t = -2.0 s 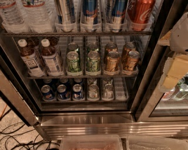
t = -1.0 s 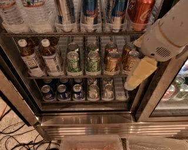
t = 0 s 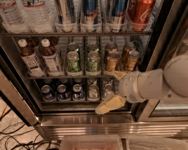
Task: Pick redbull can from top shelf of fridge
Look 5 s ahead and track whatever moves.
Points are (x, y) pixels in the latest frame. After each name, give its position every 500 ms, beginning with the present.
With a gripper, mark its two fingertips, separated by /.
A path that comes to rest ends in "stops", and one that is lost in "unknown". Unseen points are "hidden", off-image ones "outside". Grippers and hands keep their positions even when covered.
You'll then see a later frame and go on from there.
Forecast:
robot gripper with yellow fingers: (97, 112)/(112, 73) (92, 107)/(115, 74) (90, 99)/(120, 67) (82, 90)/(119, 57) (66, 81)/(107, 49) (68, 76)/(111, 51) (68, 75)/(112, 52) (72, 71)/(117, 52) (75, 68)/(121, 49) (79, 64)/(126, 45) (83, 60)/(131, 41)

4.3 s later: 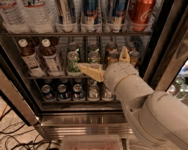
robot gripper with yellow fingers: (78, 65)/(124, 47) (82, 62)/(129, 43) (85, 58)/(135, 39) (89, 54)/(139, 36) (92, 51)/(141, 34) (95, 49)/(142, 31) (96, 50)/(142, 29) (99, 51)/(143, 28) (97, 51)/(142, 28) (96, 51)/(141, 27) (102, 46)/(133, 29)

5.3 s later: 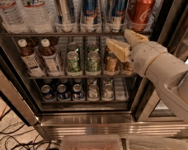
robot gripper with yellow fingers: (107, 40)/(126, 30) (108, 39)/(124, 31) (105, 40)/(127, 29) (109, 35)/(131, 24) (111, 30)/(131, 20) (111, 26)/(130, 17) (110, 22)/(128, 13) (111, 19)/(128, 10) (110, 17)/(128, 10) (108, 17)/(127, 11) (109, 16)/(125, 11)

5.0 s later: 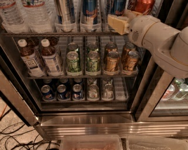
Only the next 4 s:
blue and silver Red Bull can: (117, 14) (117, 13) (117, 11) (117, 8) (117, 6) (119, 10) (119, 15) (118, 22) (117, 33)
robot gripper with yellow fingers: (109, 16)/(125, 11) (108, 16)/(125, 10) (108, 14)/(125, 8) (108, 10)/(128, 5) (106, 8)/(130, 5) (105, 13)/(131, 10) (105, 20)/(131, 16) (104, 29)/(130, 22) (103, 41)/(128, 32)

